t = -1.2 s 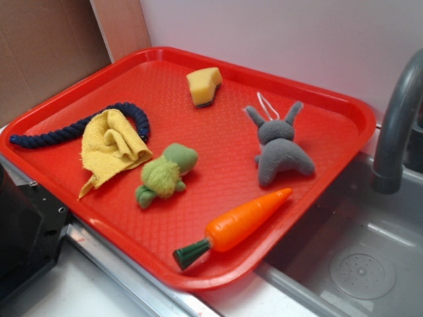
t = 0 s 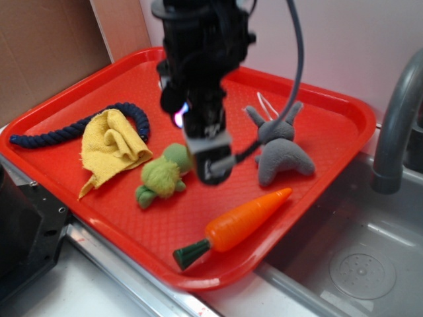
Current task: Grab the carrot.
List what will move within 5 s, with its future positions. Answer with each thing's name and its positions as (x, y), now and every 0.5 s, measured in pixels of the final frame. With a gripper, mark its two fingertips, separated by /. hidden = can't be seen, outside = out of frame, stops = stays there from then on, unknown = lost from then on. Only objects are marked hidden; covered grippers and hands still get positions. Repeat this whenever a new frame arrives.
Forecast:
orange toy carrot: (235, 226) (237, 229) (240, 231) (237, 228) (231, 222) (234, 226) (238, 228) (240, 227) (238, 224) (238, 210) (238, 200)
robot's right gripper: (194, 129)/(217, 169) (194, 148)/(216, 192) (221, 203)/(251, 248) (244, 247)/(276, 300) (251, 195)/(266, 232) (266, 164)/(271, 180) (245, 171)/(249, 198) (237, 178)/(256, 225) (233, 208)/(246, 256) (241, 208)/(249, 253) (226, 192)/(230, 234)

